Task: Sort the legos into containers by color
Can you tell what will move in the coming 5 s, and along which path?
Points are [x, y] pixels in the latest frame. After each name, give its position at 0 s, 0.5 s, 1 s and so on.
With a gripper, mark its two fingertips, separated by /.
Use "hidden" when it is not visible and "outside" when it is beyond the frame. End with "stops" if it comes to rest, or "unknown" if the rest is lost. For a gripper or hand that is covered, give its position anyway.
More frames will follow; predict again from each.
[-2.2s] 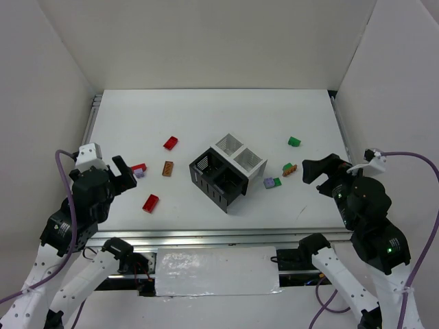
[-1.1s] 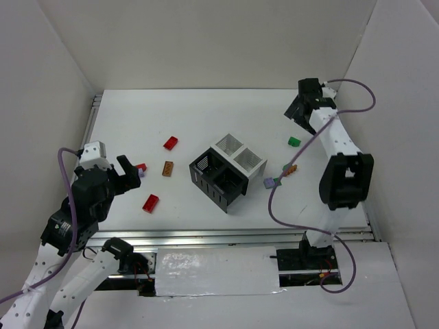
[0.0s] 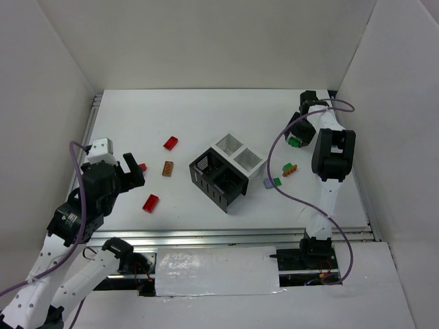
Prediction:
green lego brick: [287, 167] [287, 167] [287, 167] [287, 167] [287, 167] hidden hidden hidden [241, 170] [222, 193] hidden
orange lego plate: [290, 171] [290, 171] [290, 171] [290, 171] [290, 171] [290, 171] [289, 169] hidden hidden [223, 185] [219, 184]
robot's left gripper: [115, 173]/[141, 167] [115, 173]/[142, 167] [115, 173]/[142, 167] [115, 173]/[142, 167] [115, 173]/[142, 167] [116, 172]/[143, 166] [117, 171]/[144, 166] [128, 170]/[154, 168] [172, 162]/[185, 161] [200, 183]/[214, 181] [213, 191]/[225, 191]
robot's right gripper: [288, 139]/[301, 146] [288, 136]/[299, 142] [250, 145]/[263, 148] [244, 152]/[262, 155] [271, 144]/[291, 154] [282, 162]/[300, 173] [284, 166]/[292, 171] [283, 158]/[291, 163] [237, 183]/[244, 178] [216, 200]/[222, 192] [215, 197]/[222, 189]

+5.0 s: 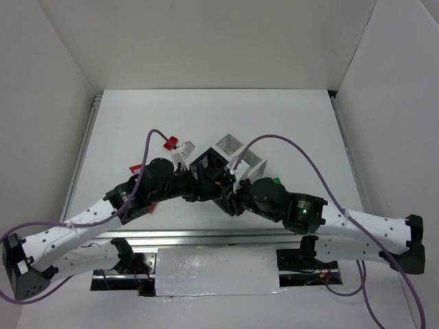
green lego brick: hidden hidden [211, 201] [211, 205] [207, 206] [189, 195] [169, 180] hidden hidden hidden hidden
orange lego plate: [219, 184] [218, 186] [215, 193] [214, 200] [219, 196] [230, 175] [230, 167] [228, 185] stops
robot's left gripper: [212, 191]/[225, 191] [217, 190]/[224, 190] [209, 188]/[215, 193] [214, 203]/[215, 212] [212, 203]/[214, 212] [188, 185]/[194, 192] [167, 173]/[176, 177] [185, 162]/[195, 166] [239, 152]/[248, 157] [236, 146]/[257, 153] [208, 136]/[233, 140]
robot's right gripper: [215, 197]/[222, 189] [216, 195]/[223, 187] [220, 199]/[234, 180] [216, 220]/[216, 200] [219, 214]/[219, 206] [227, 172]/[233, 168] [226, 170]/[236, 169] [226, 167]/[242, 166] [274, 153]/[295, 162] [282, 158]/[304, 169] [271, 174]/[290, 184]

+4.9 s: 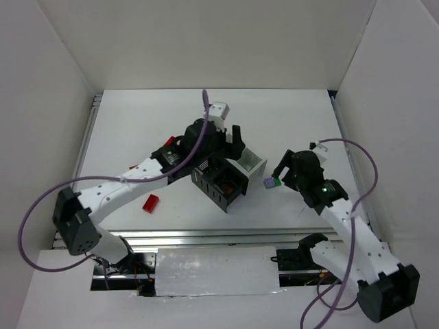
green lego brick: [276, 182] hidden [276, 182] hidden hidden [240, 173] [234, 174] [229, 178] [228, 184] [229, 181] [226, 179]
purple lego brick: [269, 183] [269, 183] [269, 183] [270, 182] [270, 171] [249, 169] [239, 171] [235, 177] [233, 182] [235, 180] [243, 175]
robot's left gripper: [220, 139]/[244, 144] [174, 156]/[198, 160] [162, 166]/[186, 173] [160, 166]/[184, 174] [163, 167]/[187, 175] [195, 163]/[216, 167] [216, 170]/[228, 192] [223, 165]/[236, 196] [229, 169]/[238, 191] [233, 173]/[238, 187] [227, 170]/[233, 184]
robot's right gripper: [275, 169]/[295, 181] [265, 180]/[283, 185] [262, 179]/[279, 181] [267, 183]/[275, 184] [268, 175]/[277, 177] [244, 176]/[252, 174] [238, 174]/[244, 173] [236, 180]/[238, 180] [235, 184]/[237, 185] [237, 182]/[240, 182] [243, 177]/[246, 177]

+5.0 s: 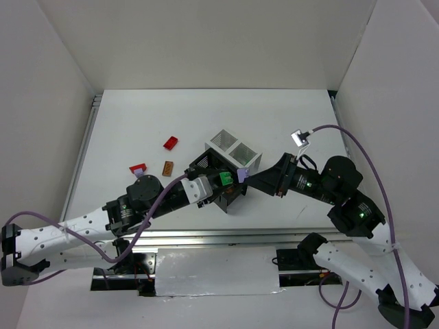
green lego brick: [226, 179] [239, 159] hidden hidden [241, 161] hidden hidden hidden hidden hidden [241, 161]
purple lego brick: [243, 175] [269, 164] [281, 163] [283, 163] [272, 162] [221, 160] [204, 154] [209, 167] [206, 173] stops
robot's left gripper: [227, 170]/[233, 184] [233, 148]/[241, 158] [249, 136]/[257, 142] [240, 142]/[251, 150] [218, 133]/[241, 142] [111, 157]/[133, 140] [118, 176]/[141, 162] [136, 170]/[159, 160] [153, 164]/[171, 158] [165, 167]/[171, 166] [159, 152]/[168, 149]
robot's right gripper: [243, 177]/[246, 177] [269, 165]/[274, 166] [277, 165]/[284, 167] [279, 165]/[286, 166] [275, 164]/[282, 165] [217, 162]/[225, 162] [203, 157]/[212, 156] [201, 160]/[219, 158] [211, 151]/[234, 149] [229, 164]/[251, 162] [240, 164]/[263, 162]

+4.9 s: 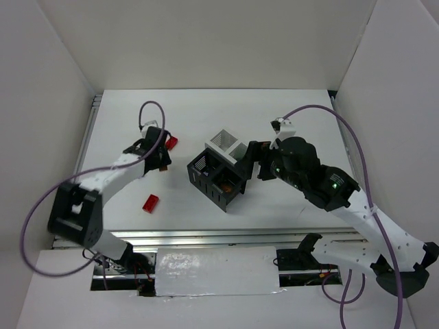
orange lego plate: [163, 164] [214, 158] [231, 168] hidden [227, 184] stops
red lego brick: [151, 203] [151, 203] hidden hidden [151, 203] hidden [155, 202] [155, 202] [158, 201] [162, 198] [166, 191]
robot's left gripper: [159, 162]/[167, 160] [211, 155]/[219, 157] [228, 165]/[236, 169] [217, 160]/[238, 169] [149, 179]/[170, 165] [130, 215]/[149, 198] [137, 208]/[155, 192] [146, 201]/[166, 189] [151, 202]/[171, 193] [159, 197]/[168, 193] [162, 186]/[171, 182]
robot's right gripper: [235, 163]/[259, 161] [261, 166]/[285, 164] [266, 169]/[290, 167] [266, 170]/[289, 168] [261, 172]/[285, 169] [253, 176]/[277, 172] [251, 178]/[274, 173] [250, 179]/[273, 174] [250, 182]/[272, 176] [250, 182]/[272, 176] [247, 175]/[270, 171]

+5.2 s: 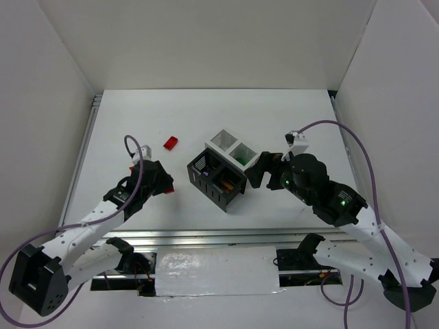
red lego brick: [167, 186] [196, 145] [228, 127] [228, 143] [224, 148] stops
red lego brick: [171, 143] hidden hidden hidden [171, 143] [171, 143] [170, 143] [165, 144] [197, 110] [223, 126] [224, 145]
robot's left gripper: [163, 181]/[172, 178] [195, 135]/[203, 134] [225, 123]/[233, 123] [219, 127]/[236, 129] [176, 109]/[198, 101] [159, 137]/[179, 134] [161, 142]/[178, 140] [161, 143]/[170, 142] [193, 107]/[202, 107] [217, 122]/[225, 124] [209, 128]/[227, 130]
robot's right gripper: [245, 169]/[268, 168] [248, 159]/[271, 162] [263, 158]/[285, 161] [262, 163]/[284, 165] [259, 165]/[281, 167] [253, 172]/[274, 170] [251, 175]/[272, 171] [250, 175]/[272, 171] [251, 176]/[272, 172] stops

